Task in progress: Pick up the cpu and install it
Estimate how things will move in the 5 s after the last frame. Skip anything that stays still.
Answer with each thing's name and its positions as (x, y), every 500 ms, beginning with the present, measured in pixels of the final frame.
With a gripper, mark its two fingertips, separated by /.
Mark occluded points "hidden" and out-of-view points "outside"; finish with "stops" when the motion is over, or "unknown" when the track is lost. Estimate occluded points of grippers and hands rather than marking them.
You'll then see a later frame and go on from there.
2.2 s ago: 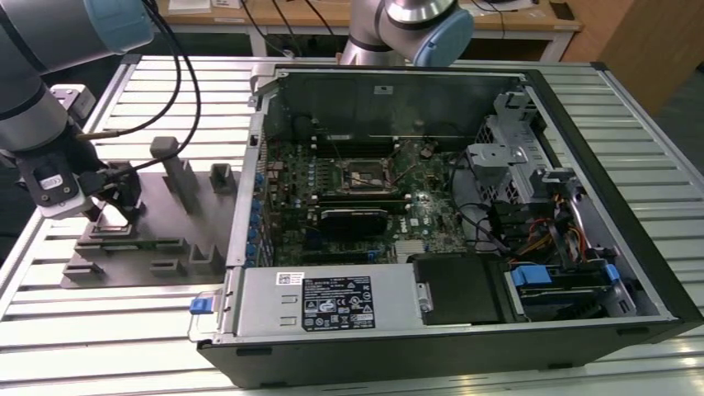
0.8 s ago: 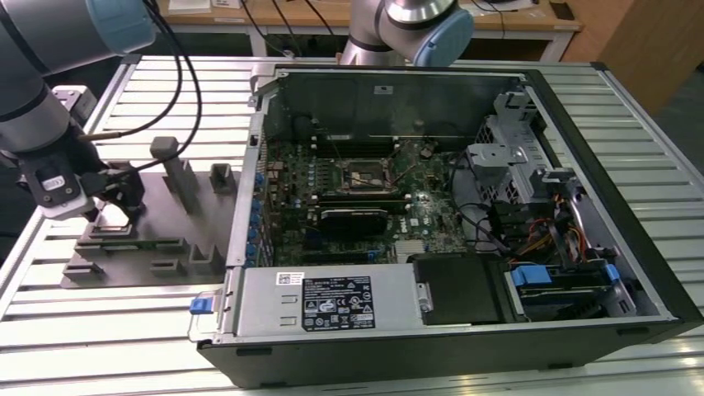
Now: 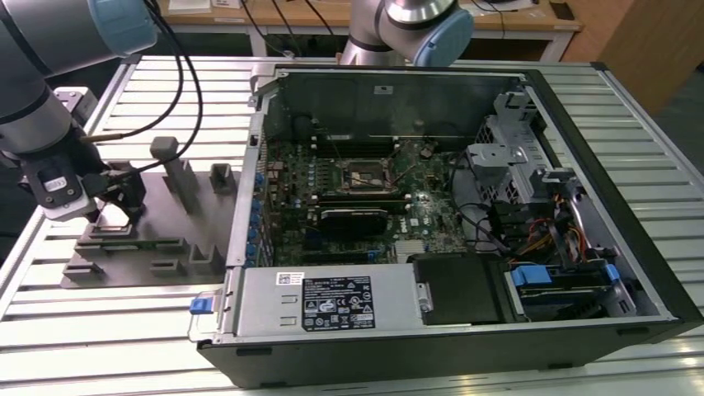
silver square CPU: (116, 218) (116, 218) (116, 218) (116, 218) (116, 218) (114, 216) (113, 214) (112, 212) (109, 209) (105, 204) (101, 199)
gripper: (137, 217)/(100, 217) (138, 217)/(100, 217) (138, 217)/(100, 217) (136, 218)/(103, 218) (134, 218)/(105, 218) (133, 216)/(103, 216) (132, 214)/(101, 214) (131, 212)/(100, 213) (130, 211)/(99, 212) (127, 208)/(96, 208) (124, 202)/(92, 203)

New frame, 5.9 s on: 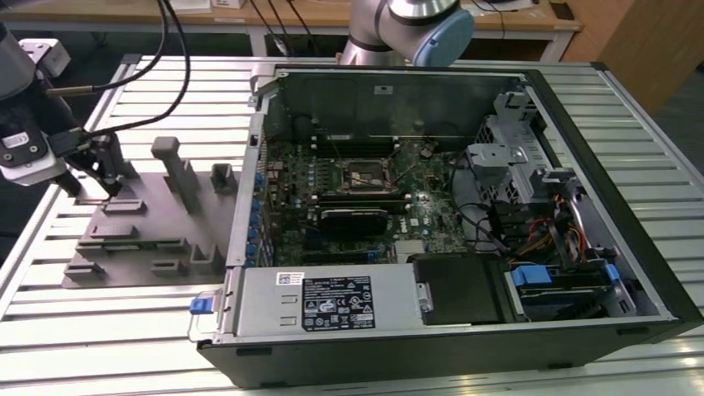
silver square CPU: (93, 190) (88, 183) (82, 176) (75, 168) (68, 161) (60, 151) (52, 141) (46, 132) (42, 126) (39, 119) (36, 113)
gripper: (115, 191)/(82, 191) (110, 184)/(77, 184) (105, 176)/(71, 177) (100, 168)/(64, 169) (93, 159)/(57, 160) (87, 149)/(49, 150) (79, 139)/(41, 139) (72, 127)/(32, 128) (63, 115)/(22, 115) (57, 106)/(15, 107) (58, 106)/(16, 107)

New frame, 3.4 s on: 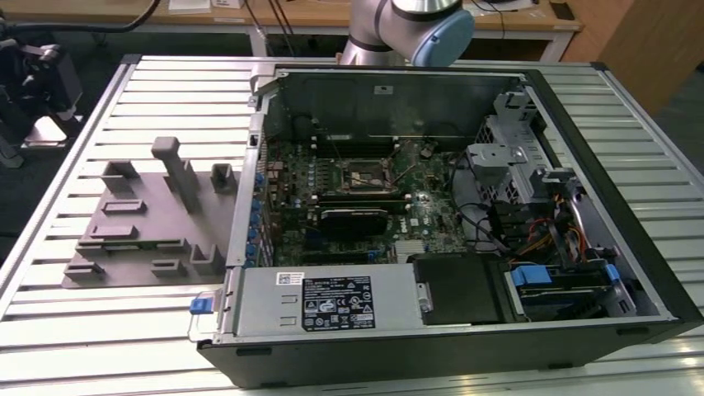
silver square CPU: (46, 133) (43, 127) (40, 121) (37, 114) (34, 108) (42, 107) (54, 107) (68, 106) (83, 106) (99, 106) (114, 106)
gripper: (73, 130)/(34, 130) (65, 117)/(24, 118) (57, 106)/(15, 107) (57, 106)/(15, 107) (64, 106)/(22, 107) (75, 106)/(33, 107) (86, 106)/(44, 107) (98, 106)/(57, 107) (114, 106)/(73, 107) (130, 106)/(88, 107) (143, 106)/(102, 107)

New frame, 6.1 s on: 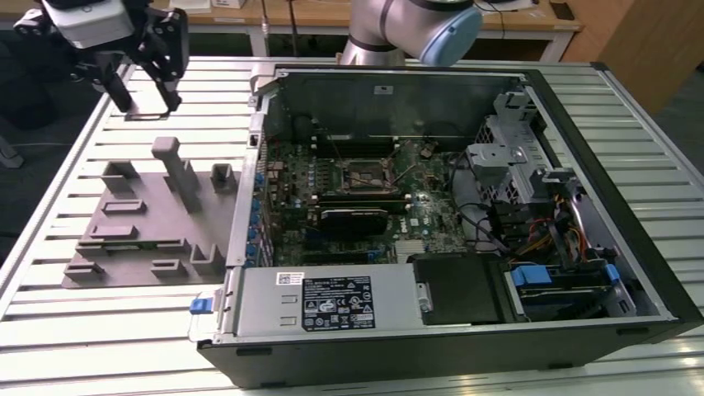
silver square CPU: (147, 105) (165, 105) (183, 105) (202, 105) (221, 105) (240, 105) (254, 105) (267, 105) (280, 106) (292, 107) (299, 110)
gripper: (175, 106)/(134, 107) (193, 106)/(152, 107) (210, 106)/(170, 107) (227, 106)/(187, 107) (246, 106)/(206, 107) (266, 106)/(226, 107) (284, 106)/(244, 107) (298, 106)/(259, 107) (309, 107)/(269, 108) (315, 109)/(276, 110) (320, 113)/(282, 114)

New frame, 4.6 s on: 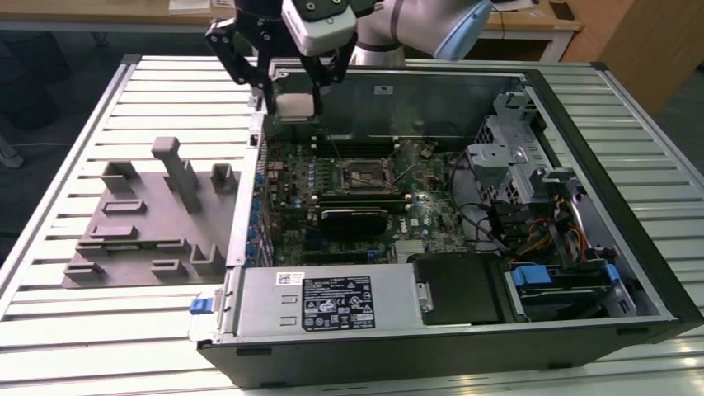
silver square CPU: (295, 107) (300, 111) (306, 115) (312, 119) (319, 123) (327, 128) (333, 132) (339, 136) (344, 139) (350, 142) (354, 143)
gripper: (316, 110)/(277, 111) (322, 114)/(283, 115) (327, 119)/(289, 119) (332, 123)/(295, 123) (339, 127)/(302, 128) (346, 131)/(310, 132) (353, 135)/(317, 135) (358, 138)/(323, 138) (364, 141)/(329, 141) (368, 144)/(334, 144) (372, 147)/(338, 147)

